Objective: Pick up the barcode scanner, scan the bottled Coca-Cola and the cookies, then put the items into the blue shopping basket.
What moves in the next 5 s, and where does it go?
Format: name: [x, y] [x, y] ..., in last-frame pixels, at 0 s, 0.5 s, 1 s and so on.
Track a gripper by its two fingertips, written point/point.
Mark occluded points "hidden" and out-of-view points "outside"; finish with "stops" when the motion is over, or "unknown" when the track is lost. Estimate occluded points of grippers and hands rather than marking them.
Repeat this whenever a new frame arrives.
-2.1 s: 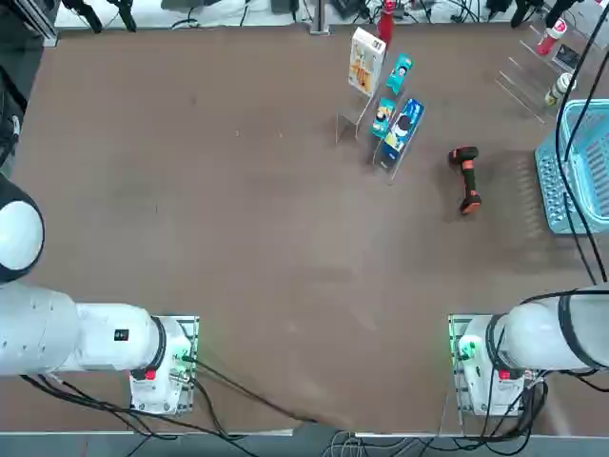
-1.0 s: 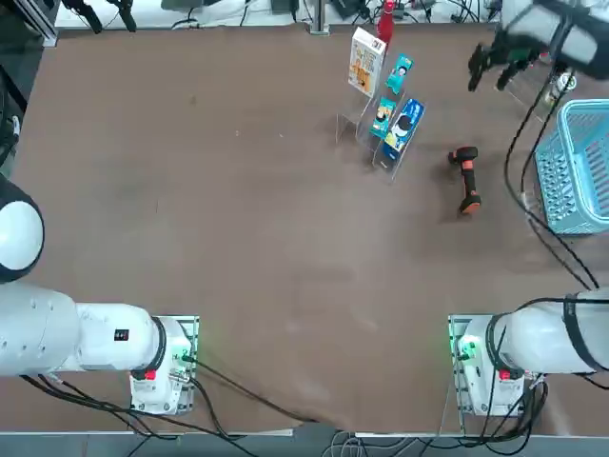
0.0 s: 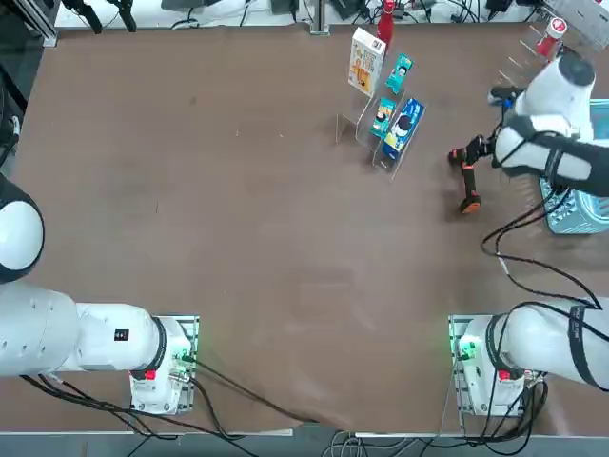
black and orange barcode scanner: [467, 178] [467, 178] [467, 178] [467, 178] [468, 178] [468, 174] [466, 140] [464, 105] [456, 88] [441, 89] [426, 86]
right gripper: [462, 164]/[486, 165] [458, 167]/[482, 169] [457, 170]/[479, 172] [457, 173]/[479, 175] [462, 173]/[473, 174] [462, 169]/[473, 170] [459, 134]/[470, 136] [457, 98]/[468, 101] [449, 80]/[458, 85] [436, 81]/[442, 87] [422, 79]/[426, 89]

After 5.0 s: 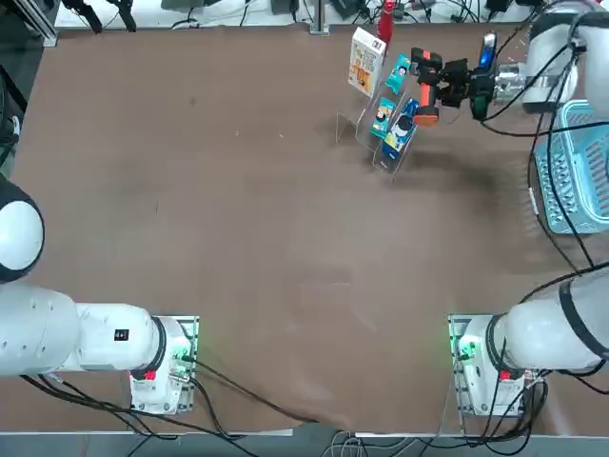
black and orange barcode scanner: [426, 86] [421, 89] [416, 89] [412, 89] [410, 89] [409, 89] [409, 100] [408, 110] [408, 118] stops
right gripper: [422, 79]/[426, 89] [417, 82]/[421, 94] [412, 82]/[415, 93] [408, 82]/[411, 94] [406, 83]/[409, 94] [405, 83]/[408, 95] [405, 94]/[408, 105] [405, 104]/[407, 115] [404, 112]/[407, 123] stops

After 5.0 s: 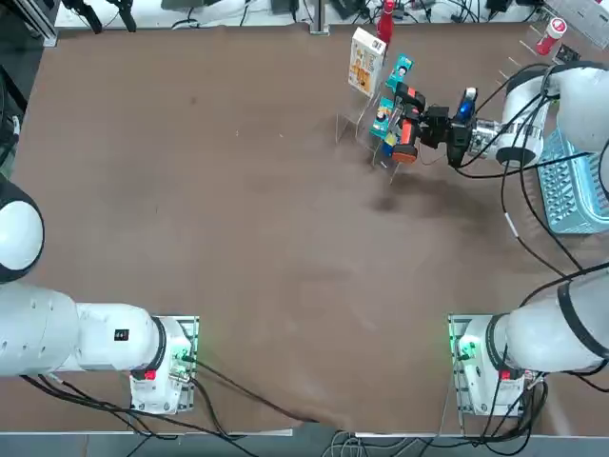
black and orange barcode scanner: [407, 122] [417, 113] [429, 105] [443, 101] [461, 96] [475, 105] [488, 119] [487, 149] [480, 174] [479, 182] [479, 185]
right gripper: [403, 115]/[406, 127] [413, 105]/[417, 116] [423, 96]/[428, 106] [436, 92]/[444, 101] [453, 88]/[464, 95] [466, 97]/[478, 103] [477, 112]/[489, 115] [476, 141]/[488, 142] [471, 168]/[484, 168] [470, 175]/[485, 175] [468, 177]/[488, 177]

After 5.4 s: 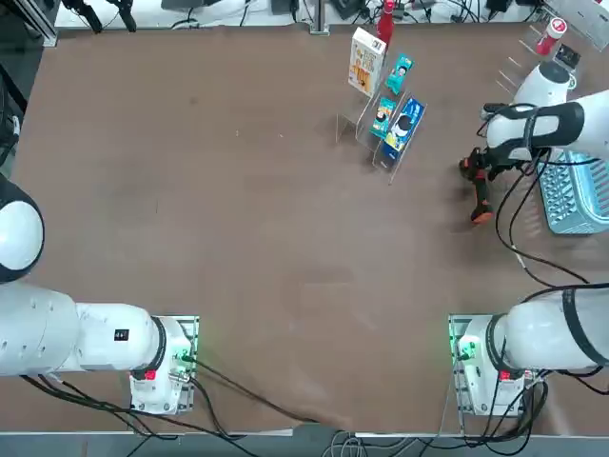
right gripper: [467, 179]/[491, 179] [472, 134]/[498, 133] [457, 59]/[485, 53] [417, 36]/[445, 27] [392, 23]/[418, 14] [381, 17]/[403, 8] [376, 16]/[399, 8] [375, 17]/[397, 8] [374, 15]/[397, 8] [375, 15]/[397, 8] [379, 13]/[394, 7]

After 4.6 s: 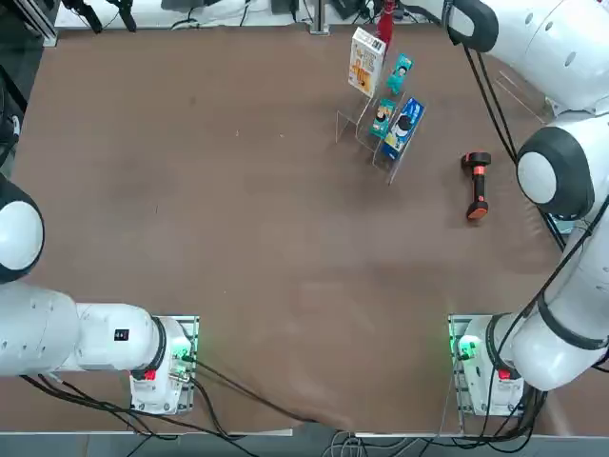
red Coca-Cola bottle: [384, 30] [384, 30] [384, 30] [390, 36] [443, 50] [512, 67] [580, 83] [597, 108] [595, 134] [594, 161] [594, 161]
right gripper: [375, 15]/[397, 8] [380, 12]/[394, 7] [382, 11]/[393, 7] [387, 14]/[399, 10] outside outside outside outside outside [607, 140]/[607, 150] [606, 137]/[607, 151]

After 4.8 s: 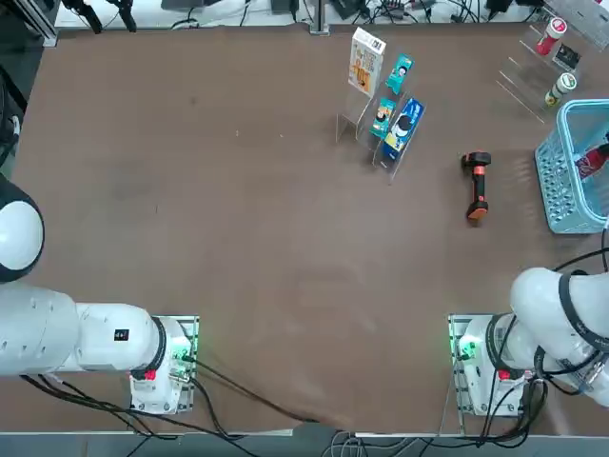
right gripper: [607, 139]/[607, 150] [604, 134]/[607, 152] outside outside [568, 7]/[598, 0] outside outside [362, 19]/[384, 9] [352, 35]/[373, 20] [351, 49]/[373, 32] [355, 60]/[375, 42]

